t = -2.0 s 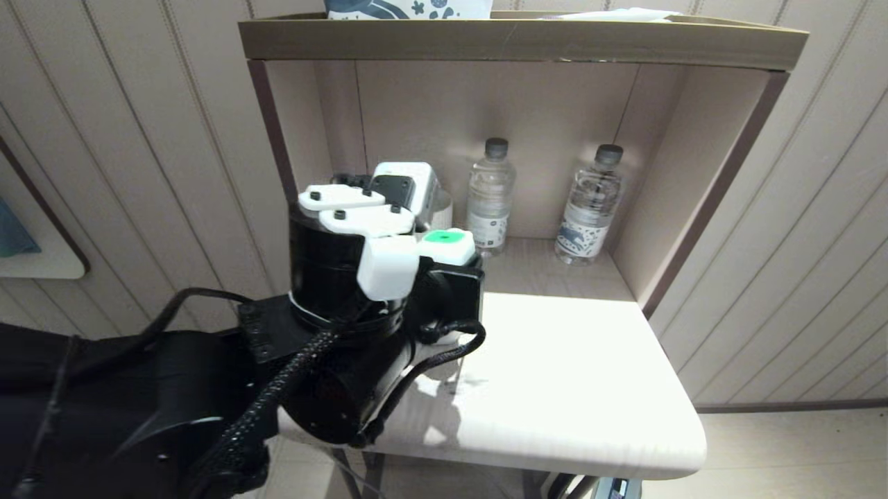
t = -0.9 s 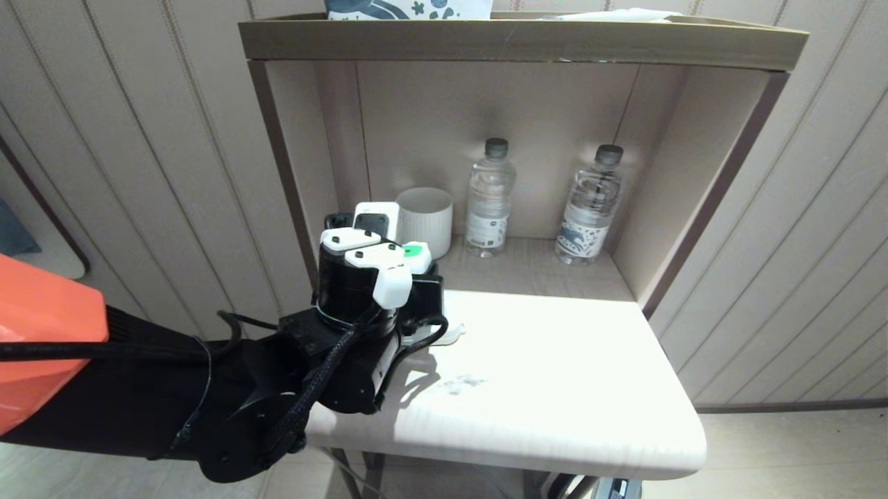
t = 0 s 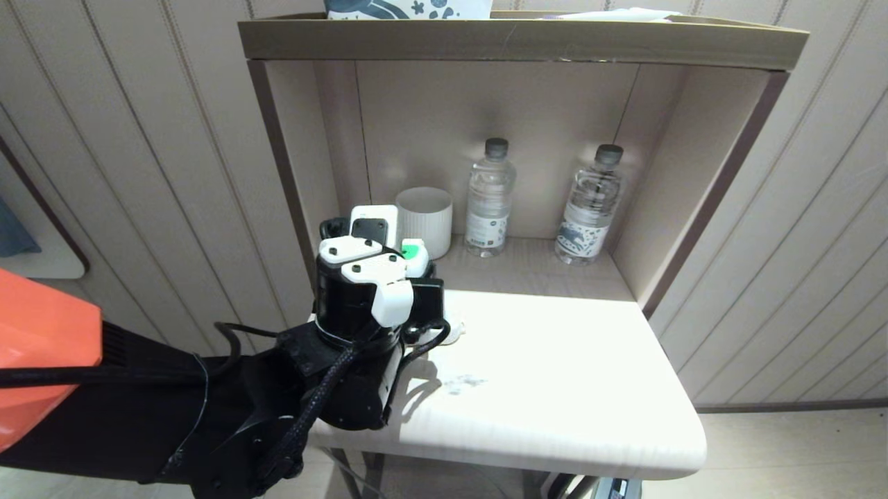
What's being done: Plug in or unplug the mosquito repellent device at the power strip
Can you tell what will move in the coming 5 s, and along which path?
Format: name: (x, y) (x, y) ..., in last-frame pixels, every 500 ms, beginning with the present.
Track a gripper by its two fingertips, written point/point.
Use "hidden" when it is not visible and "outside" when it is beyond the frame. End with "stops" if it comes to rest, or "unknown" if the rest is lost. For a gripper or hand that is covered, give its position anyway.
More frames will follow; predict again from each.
green and white mosquito repellent device: (405, 273) (397, 268) (394, 280) (393, 288) stops
robot's left gripper: (396, 269)/(437, 271) (386, 259)/(429, 261) (380, 282)/(421, 285) (380, 285)/(421, 289) (381, 287)/(422, 290) (370, 285)/(434, 290) (363, 281)/(447, 290) (290, 209)/(388, 219) (40, 227)/(43, 228) (33, 496)/(35, 496) outside

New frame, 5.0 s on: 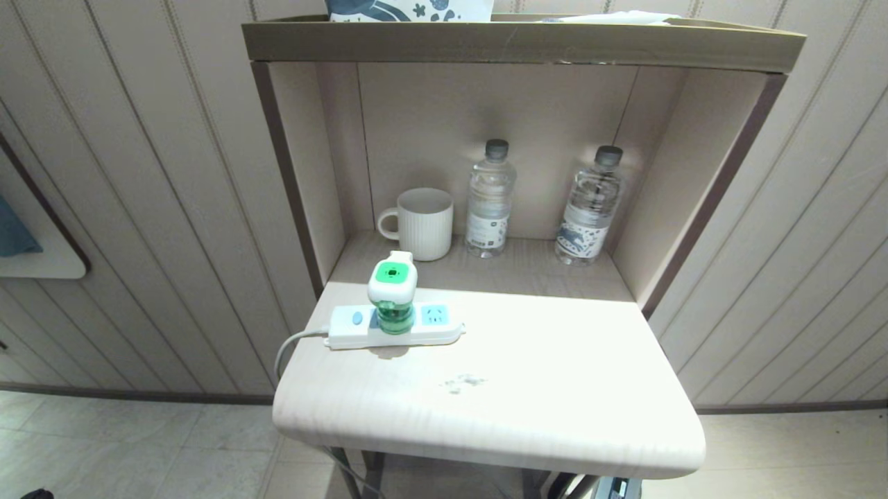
robot's left gripper: outside outside outside outside outside outside outside outside outside (163, 327)/(165, 328) (308, 273)/(310, 273)

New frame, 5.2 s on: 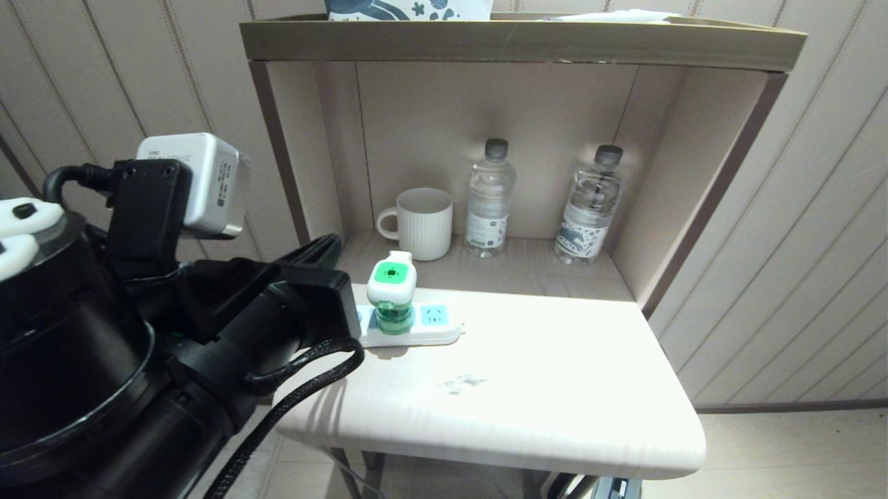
green and white mosquito repellent device: (393, 292) (393, 292) (393, 292) (393, 292) (393, 292) (393, 292) (394, 292) (395, 292) (391, 294) (289, 297) (136, 347)
robot's left gripper: (340, 250)/(342, 250) (393, 265)/(430, 269) (391, 268)/(472, 277) (377, 266)/(464, 270) (374, 269)/(463, 272) (365, 271)/(452, 272) (365, 269)/(449, 271) (385, 271)/(428, 271) (379, 266)/(425, 269) (301, 262)/(353, 277) (124, 271)/(176, 292)

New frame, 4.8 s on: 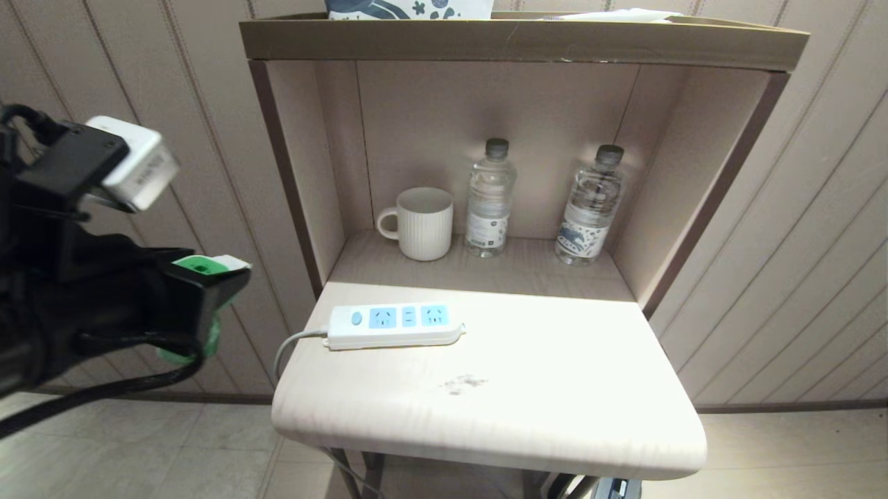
green and white mosquito repellent device: (197, 304) (55, 407) (51, 424) (38, 438) (25, 443) (40, 443) (57, 436) (67, 433) (76, 435) (95, 450) (171, 444)
robot's left gripper: (196, 258)/(248, 277) (73, 347)/(122, 374) (68, 354)/(117, 375) (50, 369)/(100, 392) (30, 386)/(82, 406) (58, 380)/(109, 398) (82, 365)/(133, 381) (86, 369)/(137, 385) (97, 372)/(148, 388) (110, 396)/(163, 409) (187, 393)/(235, 399)

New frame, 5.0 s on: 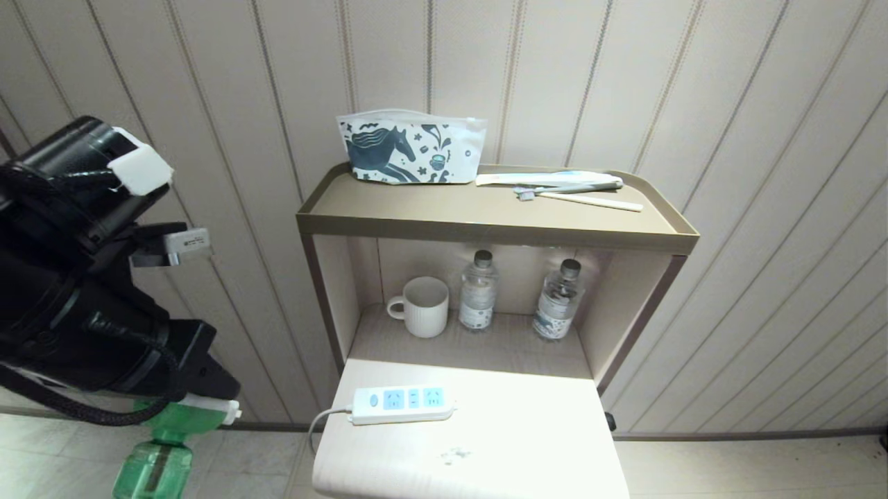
green and white mosquito repellent device: (171, 444) (160, 465) (160, 475) (229, 443) (314, 463) (349, 441) (380, 421) (381, 417) (383, 410) (387, 405) (390, 407)
robot's left gripper: (187, 393)/(235, 399) (171, 407)/(223, 408) (159, 442)/(212, 446) (230, 397)/(278, 400) (300, 450)/(351, 448) (362, 418)/(403, 414) (368, 404)/(405, 399) (366, 405)/(403, 400) (370, 387)/(404, 381) (373, 390)/(406, 385) (378, 389)/(410, 384)

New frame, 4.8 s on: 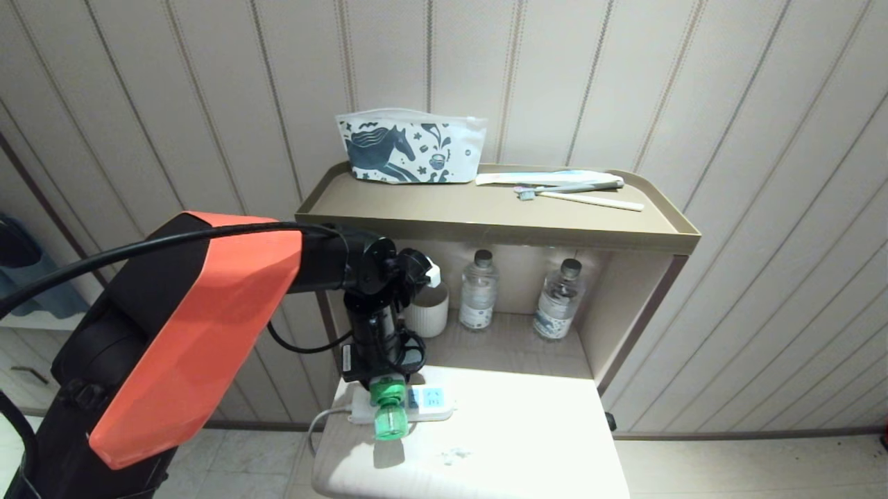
green and white mosquito repellent device: (390, 406) (391, 408) (390, 408) (391, 408) (396, 411) (402, 426) (415, 474) hidden hidden hidden hidden
robot's left gripper: (377, 389)/(409, 383) (378, 390)/(410, 384) (377, 391)/(408, 385) (380, 391)/(411, 385) (384, 395)/(415, 389) (388, 398)/(419, 392) (397, 402)/(398, 402) (389, 388)/(390, 388) (331, 401)/(333, 400) (234, 382)/(236, 382) (134, 411)/(136, 411)

